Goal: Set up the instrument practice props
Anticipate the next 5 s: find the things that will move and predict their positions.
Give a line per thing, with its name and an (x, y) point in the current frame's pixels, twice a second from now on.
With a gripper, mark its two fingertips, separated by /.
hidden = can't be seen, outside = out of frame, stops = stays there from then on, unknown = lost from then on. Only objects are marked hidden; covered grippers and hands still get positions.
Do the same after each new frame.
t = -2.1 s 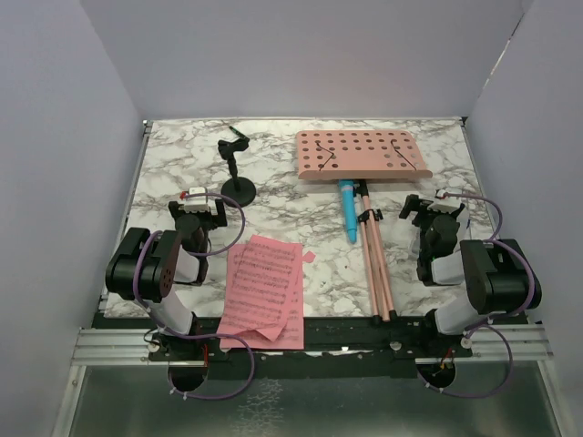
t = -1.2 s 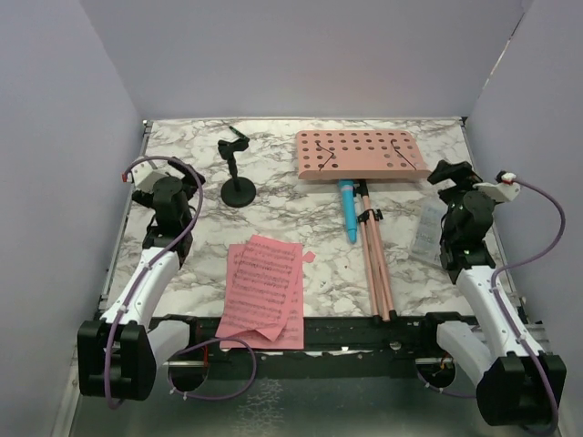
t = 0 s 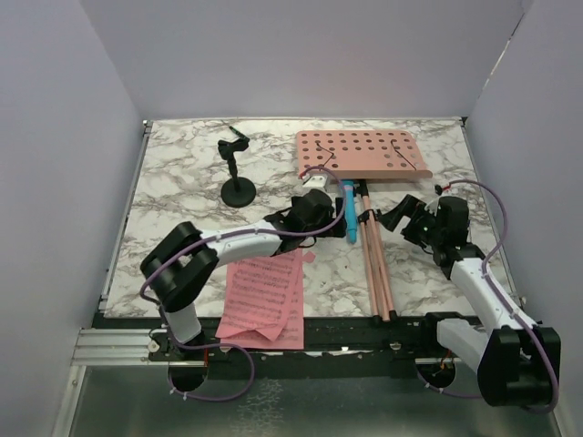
blue toy microphone: (349, 210) (351, 211) hidden hidden hidden (265, 206) stops
robot's left gripper: (315, 221)/(344, 223) (333, 218)/(355, 217) (330, 217)/(340, 218) (279, 218)/(288, 217) (245, 218)/(269, 216) (271, 190)/(301, 187) (282, 188)/(307, 179) (294, 174)/(313, 162) (304, 167)/(317, 154) (312, 160)/(313, 158) (319, 148)/(319, 148)
robot's right gripper: (381, 217)/(403, 229) (392, 215)/(416, 227) (392, 214)/(416, 227) (388, 217)/(412, 230) (373, 227)/(395, 235) (364, 241)/(384, 250) (356, 241)/(375, 245) (356, 241)/(375, 245) (355, 241)/(375, 245) (351, 241)/(373, 245) (351, 238)/(372, 244)

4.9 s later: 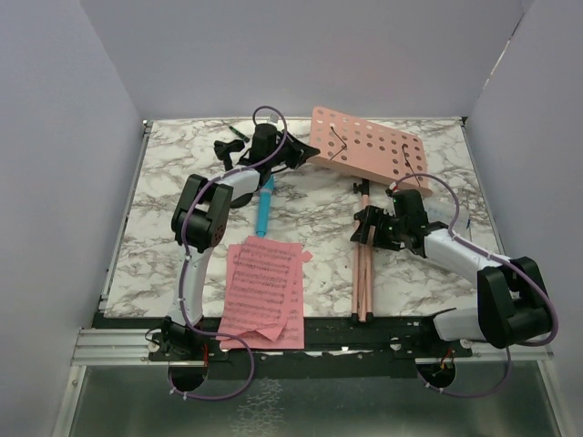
pink perforated music stand: (365, 182) (365, 177) (360, 174) (356, 173) (357, 173) (358, 173) (360, 175) (358, 179) (348, 191) stops
robot's left gripper: (317, 151)/(317, 151) (325, 139)/(325, 139) (322, 137)/(322, 137) (320, 137)/(320, 137) (320, 136)/(320, 136) (319, 137)/(319, 137) (324, 132)/(326, 120) (309, 141)/(313, 125) (289, 175)/(300, 161) (289, 195)/(303, 183) (318, 208)/(332, 197)
robot's right gripper: (351, 238)/(373, 244) (351, 238)/(370, 244) (346, 238)/(360, 242) (344, 238)/(353, 241) (340, 236)/(350, 240) (340, 236)/(346, 239) (345, 237)/(354, 239) (352, 242)/(362, 243) (348, 238)/(358, 240) (346, 236)/(355, 239) (345, 235)/(352, 240)

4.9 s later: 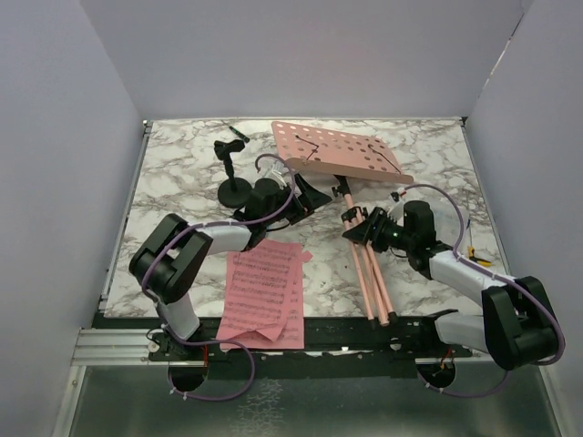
pink perforated music stand: (348, 188) (351, 190) (351, 189) (350, 188) (348, 188) (348, 189) (349, 189) (349, 188) (347, 184) (346, 169) (354, 146)
robot's left gripper: (314, 208)/(329, 197) (330, 202)/(340, 191) (323, 209)/(335, 198) (313, 211)/(325, 199) (335, 195)/(339, 183) (345, 192)/(347, 185) (349, 187)/(350, 184) (350, 191)/(351, 187) (350, 193)/(352, 191) (352, 189)/(356, 188) (360, 178)/(364, 178)
robot's right gripper: (344, 234)/(352, 238) (345, 236)/(352, 242) (344, 232)/(349, 238) (343, 222)/(347, 230) (342, 227)/(345, 233) (341, 229)/(343, 235) (340, 230)/(343, 236) (341, 235)/(345, 239) (342, 238)/(348, 241) (342, 238)/(348, 240) (342, 232)/(349, 231)

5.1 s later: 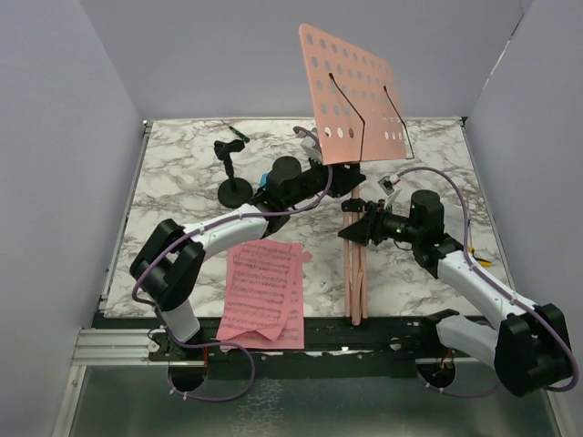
pink perforated music stand: (355, 141) (353, 132) (354, 127) (361, 134) (370, 143) (377, 148) (382, 150) (386, 152) (384, 151) (382, 150) (380, 148)
robot's left gripper: (361, 175)/(365, 177) (358, 165)/(363, 169) (357, 157)/(363, 163) (355, 155)/(361, 163) (360, 161)/(365, 170) (363, 165)/(369, 173) (366, 165)/(371, 174) (364, 162)/(369, 170) stops
robot's right gripper: (341, 230)/(347, 228) (337, 221)/(343, 215) (335, 210)/(342, 202) (334, 206)/(344, 197) (338, 208)/(351, 200) (343, 212)/(358, 205) (348, 223)/(366, 213) (352, 225)/(366, 214) (349, 223)/(355, 218) (351, 219)/(354, 216) (355, 221)/(358, 218)

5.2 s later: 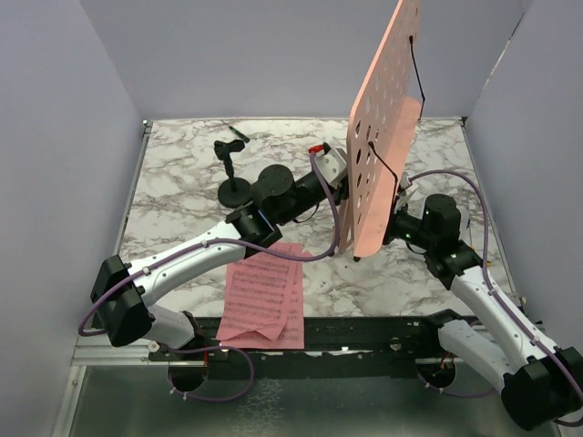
pink perforated music stand: (379, 147) (380, 150) (382, 153) (377, 157) (373, 162) (368, 157) (368, 156) (373, 157) (376, 161) stops
robot's left gripper: (360, 158)/(366, 165) (360, 156)/(366, 164) (362, 155)/(368, 162) (350, 142)/(357, 150) (353, 147)/(359, 155) (349, 152)/(356, 160) (348, 150)/(355, 157) (351, 152)/(358, 160) (355, 158)/(362, 165) (358, 163)/(364, 171) (356, 166)/(362, 173)
robot's right gripper: (357, 222)/(361, 220) (361, 222)/(365, 220) (364, 222)/(368, 220) (372, 215)/(372, 215) (354, 221)/(368, 213) (345, 215)/(351, 209) (347, 215)/(348, 214) (355, 219)/(357, 217) (359, 223)/(362, 221) (362, 226)/(366, 224) (362, 229)/(366, 226)

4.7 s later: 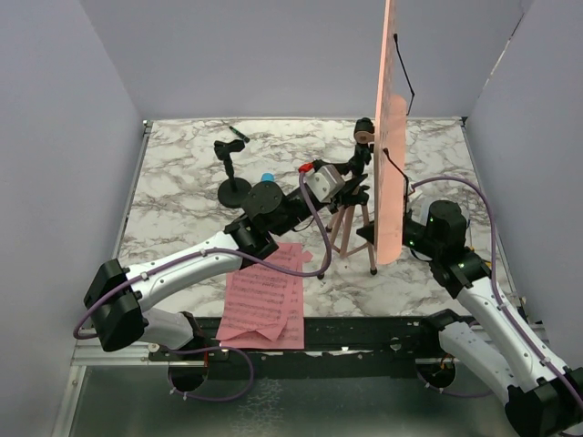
pink perforated music stand: (379, 167) (377, 163) (380, 165) (383, 168) (389, 167) (393, 167) (397, 167) (402, 159) (420, 138) (422, 130) (422, 132)
robot's left gripper: (357, 164)/(363, 172) (357, 166)/(363, 174) (364, 171)/(369, 180) (365, 173)/(370, 181) (371, 178)/(375, 188) (375, 184)/(378, 194) (374, 179)/(377, 189) (367, 190)/(373, 210) (362, 195)/(370, 218) (353, 183)/(362, 201) (361, 199)/(361, 200)
robot's right gripper: (362, 227)/(366, 224) (362, 230)/(366, 227) (359, 231)/(366, 227) (355, 234)/(373, 226) (358, 234)/(376, 225) (357, 233)/(364, 225) (357, 229)/(358, 227) (357, 225)/(359, 223) (360, 220)/(362, 218) (359, 216)/(361, 215) (361, 214)/(363, 212)

